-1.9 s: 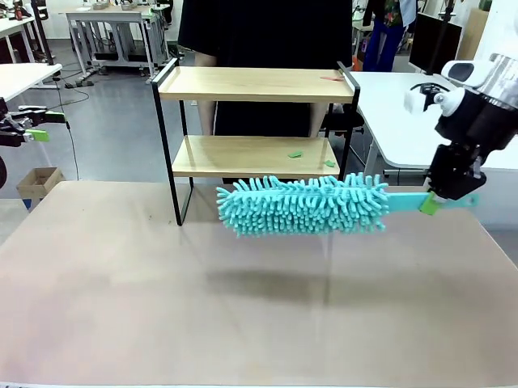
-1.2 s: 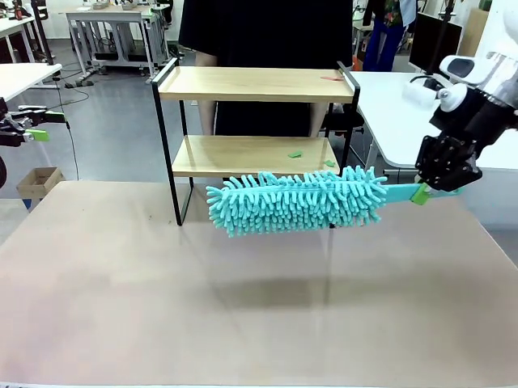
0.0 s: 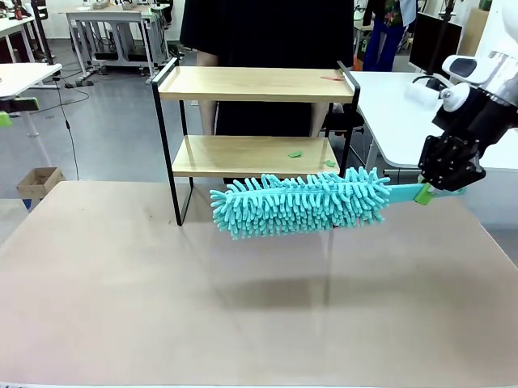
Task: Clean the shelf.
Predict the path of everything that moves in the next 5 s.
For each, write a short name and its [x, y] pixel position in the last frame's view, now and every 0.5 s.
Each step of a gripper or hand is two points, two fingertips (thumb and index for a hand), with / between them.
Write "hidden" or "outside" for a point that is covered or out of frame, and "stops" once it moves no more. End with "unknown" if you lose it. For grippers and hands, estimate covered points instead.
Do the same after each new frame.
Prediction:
robot's left gripper: [7, 121]/[34, 105] [28, 129]/[53, 117] [31, 134]/[55, 122] [101, 166]/[119, 147] [148, 183]/[164, 158] [196, 201]/[207, 175] [205, 205]/[215, 180] [218, 213]/[226, 187] [240, 228]/[246, 200] [259, 229]/[262, 202] [270, 222]/[271, 215]

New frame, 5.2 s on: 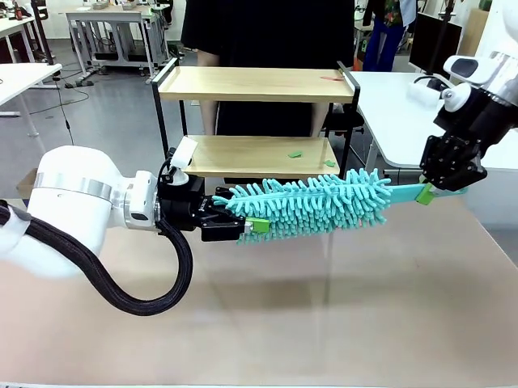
turquoise microfiber duster: [316, 205] [318, 205] [319, 207] [320, 209] [322, 210] [323, 210] [300, 182] [230, 115] [139, 58] [77, 59] [72, 92]
robot's left gripper: [269, 225]/[270, 212] [270, 219]/[270, 213] [271, 220]/[271, 215] [269, 219]/[269, 214] [269, 220]/[269, 214] [269, 220]/[269, 214] [258, 204]/[259, 198] [192, 129]/[191, 125] [100, 72]/[96, 70] [52, 66]/[46, 65] [56, 107]/[48, 106]
robot's right gripper: [415, 199]/[417, 203] [415, 200]/[418, 203] [414, 197]/[421, 205] [415, 182]/[433, 203] [449, 127]/[468, 147] [495, 94]/[513, 109] stops

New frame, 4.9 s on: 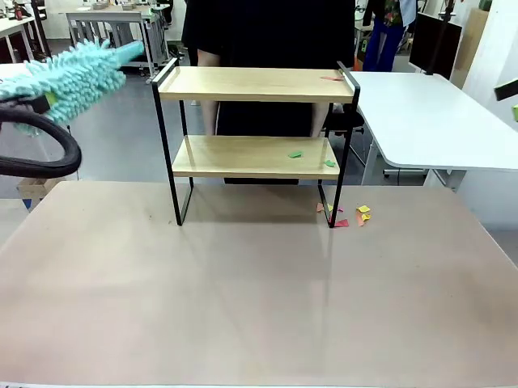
turquoise microfiber duster: [68, 84] [86, 122] [86, 123] [87, 123] [87, 123] [87, 123] [87, 123] [86, 127] [86, 128] [88, 127] [92, 124]
robot's left gripper: [51, 95]/[44, 94] [75, 136]/[67, 136] [74, 137]/[66, 137] [75, 138]/[67, 138] [75, 138]/[67, 138] [75, 138]/[67, 138] [79, 135]/[59, 134] [66, 111]/[34, 111] outside outside outside

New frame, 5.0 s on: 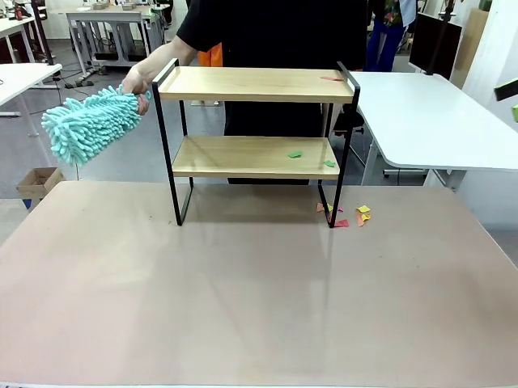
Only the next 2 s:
turquoise microfiber duster: [92, 124] [96, 127] [60, 132] hidden hidden
hand on the left: [125, 95]/[134, 111] [128, 100]/[138, 115] [97, 111]/[104, 117] outside outside

